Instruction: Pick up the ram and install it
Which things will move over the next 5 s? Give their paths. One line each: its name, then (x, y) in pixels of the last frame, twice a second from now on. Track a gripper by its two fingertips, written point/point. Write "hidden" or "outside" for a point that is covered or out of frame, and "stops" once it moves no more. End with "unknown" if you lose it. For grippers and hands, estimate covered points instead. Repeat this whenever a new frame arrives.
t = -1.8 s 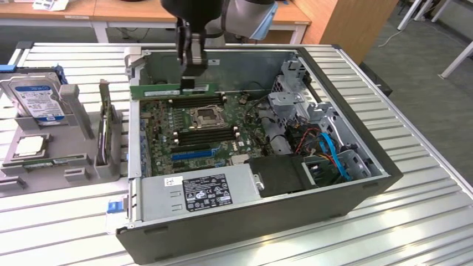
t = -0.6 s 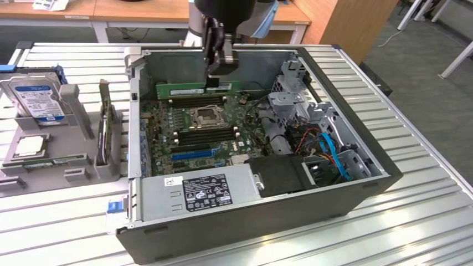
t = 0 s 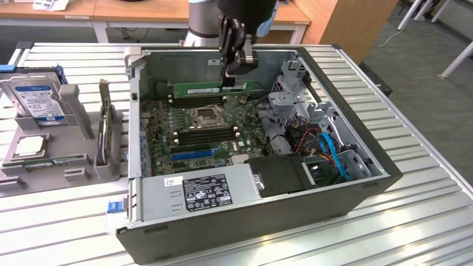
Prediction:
green RAM stick: (212, 89) (216, 89) (217, 88) (216, 86) (215, 83) (215, 80) (213, 76) stops
black robot gripper: (228, 86)/(228, 83) (232, 86)/(231, 83) (233, 86)/(232, 83) (232, 84)/(231, 81) (230, 81)/(229, 78) (229, 77)/(228, 75) (227, 74)/(227, 71) (226, 71)/(225, 68) stops

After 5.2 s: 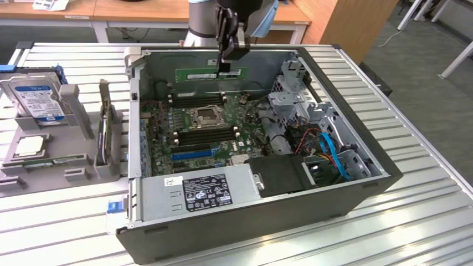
green RAM stick: (211, 75) (211, 78) (211, 81) (210, 83) (210, 85) (210, 88) (210, 90) stops
black robot gripper: (224, 72)/(223, 69) (224, 75)/(223, 72) (224, 78)/(223, 75) (223, 80)/(223, 77) (223, 82)/(222, 80) (223, 85)/(222, 82) (222, 87)/(222, 84) stops

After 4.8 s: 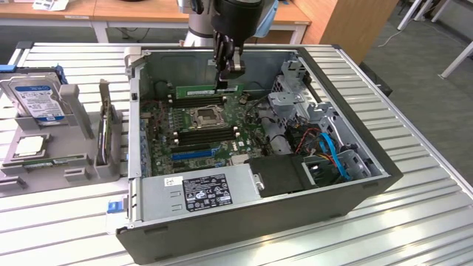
green RAM stick: (209, 92) (209, 94) (209, 96) (209, 98) (209, 101) (208, 104) (208, 106) (208, 108) (208, 110) stops
black robot gripper: (222, 89)/(221, 86) (222, 91)/(221, 88) (222, 94)/(221, 91) (221, 96)/(220, 93) (221, 98)/(220, 95) (220, 101)/(219, 98) (220, 103)/(219, 100) (220, 105)/(219, 103) (220, 108)/(219, 105) stops

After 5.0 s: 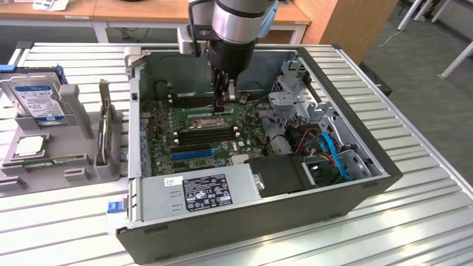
green RAM stick: (208, 114) (208, 115) (208, 116) (208, 117) (208, 117) (208, 118) (208, 119) (208, 120) (208, 121) stops
black robot gripper: (219, 112)/(218, 109) (219, 113)/(218, 110) (219, 114)/(218, 111) (219, 114)/(218, 111) (219, 115)/(218, 112) (219, 116)/(218, 113) (219, 117)/(219, 114) (219, 118)/(219, 115) (219, 119)/(218, 117) stops

